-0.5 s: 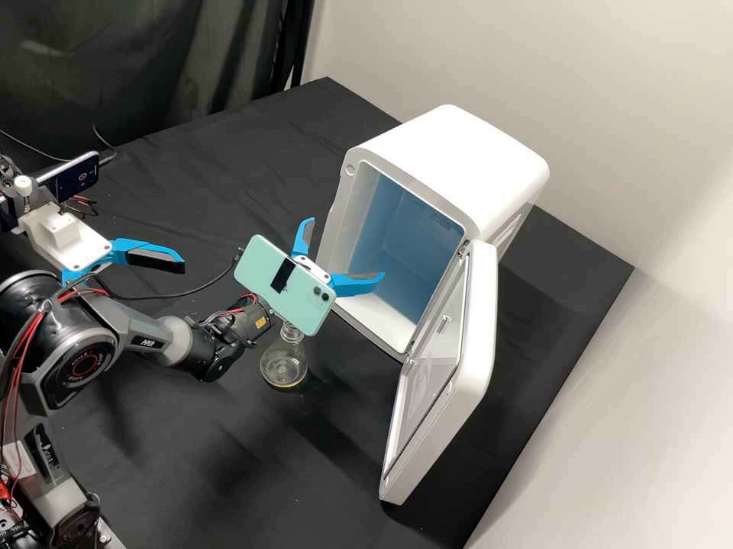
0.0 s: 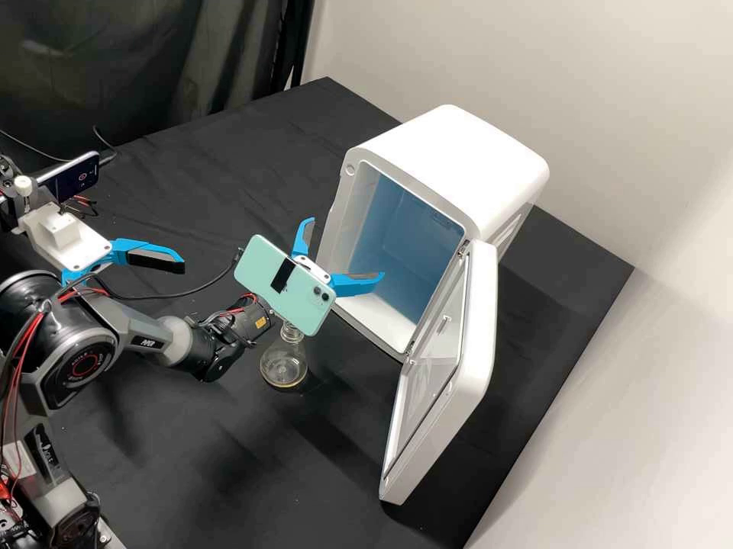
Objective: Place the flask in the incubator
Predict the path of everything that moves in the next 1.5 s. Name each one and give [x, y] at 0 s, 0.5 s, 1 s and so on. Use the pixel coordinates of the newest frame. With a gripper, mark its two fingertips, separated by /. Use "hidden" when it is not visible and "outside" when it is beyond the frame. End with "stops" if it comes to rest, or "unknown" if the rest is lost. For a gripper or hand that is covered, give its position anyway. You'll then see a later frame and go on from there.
robot's left gripper: [89, 323]/[181, 262] [102, 306]/[181, 246] [137, 271]/[196, 215] [138, 275]/[197, 219]

